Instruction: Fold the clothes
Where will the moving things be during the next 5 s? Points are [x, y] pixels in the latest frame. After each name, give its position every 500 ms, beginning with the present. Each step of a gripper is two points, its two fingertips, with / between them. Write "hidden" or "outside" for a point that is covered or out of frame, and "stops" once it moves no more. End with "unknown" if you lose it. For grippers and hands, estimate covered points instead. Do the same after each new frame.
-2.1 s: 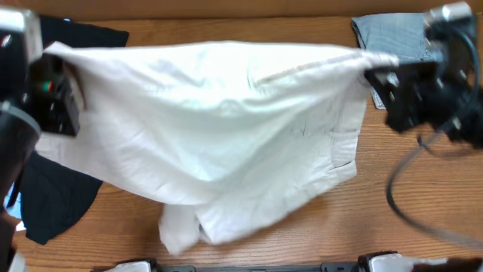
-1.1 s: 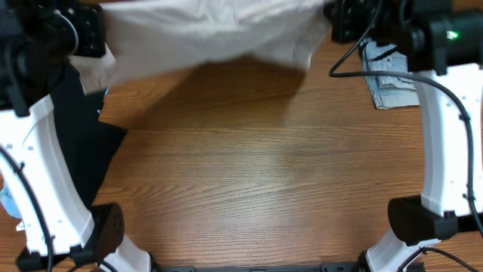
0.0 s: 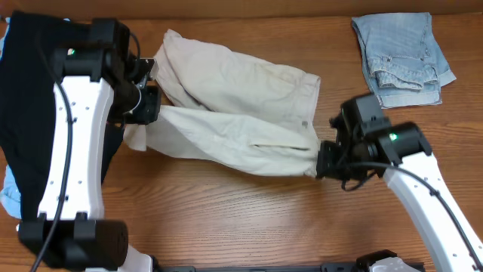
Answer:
beige shorts: [230, 110] [237, 113] [240, 106] [241, 103] [239, 102] [240, 97] [243, 91] [245, 89] [251, 95] [264, 108] [278, 120]
robot's left gripper: [152, 121]/[152, 121] [166, 96]/[166, 96] [175, 37]/[176, 37] [169, 48]/[204, 51] [164, 61]/[200, 64] [164, 60]/[199, 63] [160, 54]/[197, 57] [156, 55]/[193, 58] [156, 64]/[192, 67] [159, 76]/[195, 78] [195, 86]/[223, 97]
robot's right gripper: [318, 174]/[318, 174] [314, 177]/[315, 177] [311, 118]/[321, 121] [317, 110]/[332, 115] [300, 122]/[312, 125] [306, 81]/[306, 81] [335, 68]/[341, 71] [322, 89]/[347, 101] [303, 100]/[314, 104] [333, 127]/[334, 127] [358, 139]/[359, 139]

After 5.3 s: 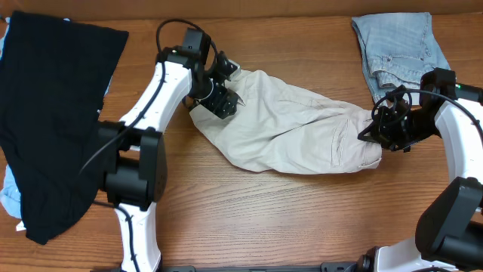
beige shorts: [285, 127] [283, 126] [277, 120] [287, 115] [290, 115] [293, 120] [298, 125] [299, 124] [304, 121] [309, 117] [307, 116]
robot's left gripper: [212, 96]/[234, 111] [213, 98]/[213, 98] [173, 101]/[179, 99] [196, 98]/[216, 97] [244, 106]/[244, 106] [245, 112]/[245, 112] [248, 113]/[248, 113] [249, 112]/[249, 112] [249, 112]/[249, 112] [253, 119]/[253, 119] [270, 124]/[270, 124]
robot's right gripper: [359, 139]/[359, 139] [359, 137]/[360, 137] [359, 134]/[359, 134] [372, 101]/[373, 101] [360, 98]/[360, 98] [381, 119]/[383, 120] [369, 129]/[398, 149] [370, 133]/[391, 148] [369, 135]/[373, 138] [389, 124]/[391, 126] [337, 83]/[340, 84]

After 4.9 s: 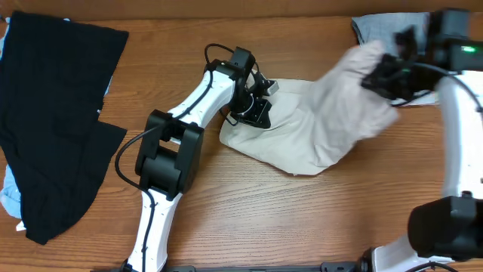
beige shorts: [313, 115] [283, 119] [276, 119] [269, 119] [270, 118] [272, 106] [273, 89] [275, 89] [281, 89] [289, 89] [289, 89]
robot's left gripper: [269, 125]/[269, 125] [261, 125]/[261, 125] [196, 80]/[198, 80] [189, 77]/[190, 77] [188, 76]/[190, 76] [190, 77]/[192, 76] [190, 77]/[192, 76] [186, 77]/[188, 77] stops
robot's right gripper: [358, 86]/[361, 87] [285, 86]/[288, 87] [265, 83]/[280, 86] [266, 99]/[286, 104] [280, 170]/[296, 174] [307, 124]/[322, 130] [309, 90]/[327, 101] [260, 121]/[286, 138] [299, 118]/[320, 130] [298, 114]/[320, 137] [274, 108]/[297, 131]

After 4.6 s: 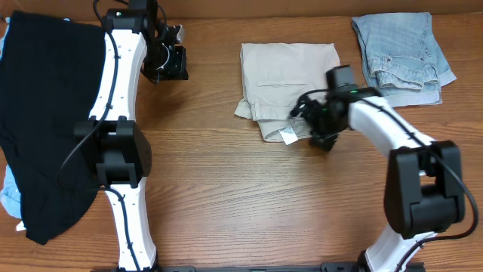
beige shorts: [289, 89] [289, 88] [287, 76] [290, 79] [301, 87] [308, 94] [311, 86] [310, 75] [310, 72] [315, 74] [320, 76]
robot's right gripper: [289, 118]/[312, 141] [273, 103]/[294, 127] [273, 99]/[282, 110] [291, 99]/[292, 100] [314, 85]/[314, 85] [306, 114]/[325, 130] [302, 104]/[321, 129] [309, 100]/[310, 101] [314, 94]/[315, 95] [340, 65]/[342, 66] [342, 77]/[344, 78]

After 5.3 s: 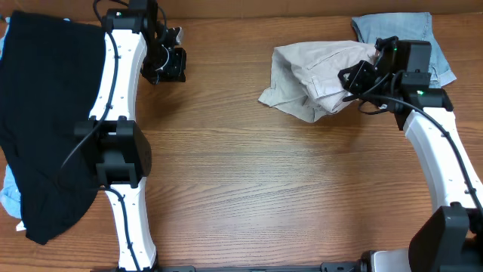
beige shorts: [319, 79] [318, 82] [316, 85] [316, 87] [318, 86] [326, 79] [336, 72] [332, 74] [328, 76] [326, 78] [324, 79]
folded blue denim shorts: [402, 59] [402, 59] [402, 59] [402, 59] [402, 59] [405, 56] [411, 51] stops
robot's right gripper: [340, 76]/[342, 77] [306, 92]/[316, 98] [298, 94]/[318, 104] [271, 84]/[298, 107] [275, 97]/[282, 129] [296, 97]/[313, 124] [319, 87]/[339, 110] [307, 91]/[307, 92] [309, 87]/[309, 87] [307, 83]/[336, 99] [314, 109]/[340, 130]

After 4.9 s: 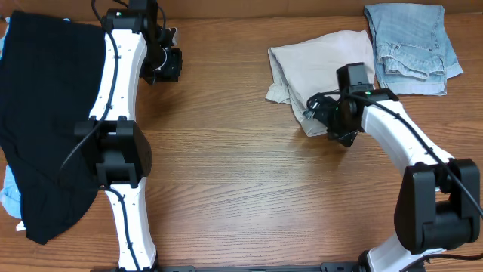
beige shorts: [325, 80] [322, 72] [319, 64] [317, 57] [320, 57] [295, 105] stops
robot's left gripper: [176, 80]/[178, 80] [176, 80]/[178, 80] [176, 80]/[178, 80] [177, 80]/[177, 80] [177, 80]/[177, 80] [170, 81]/[184, 80] [157, 82]/[191, 80] stops
robot's right gripper: [307, 114]/[334, 133] [321, 94]/[343, 115] [326, 83]/[327, 84] [329, 66]/[330, 67] [337, 51]/[338, 51] [260, 146]/[288, 145] [306, 108]/[345, 112] [313, 111]/[355, 113] [331, 118]/[373, 117] [335, 153]/[372, 150] [335, 157]/[372, 154]

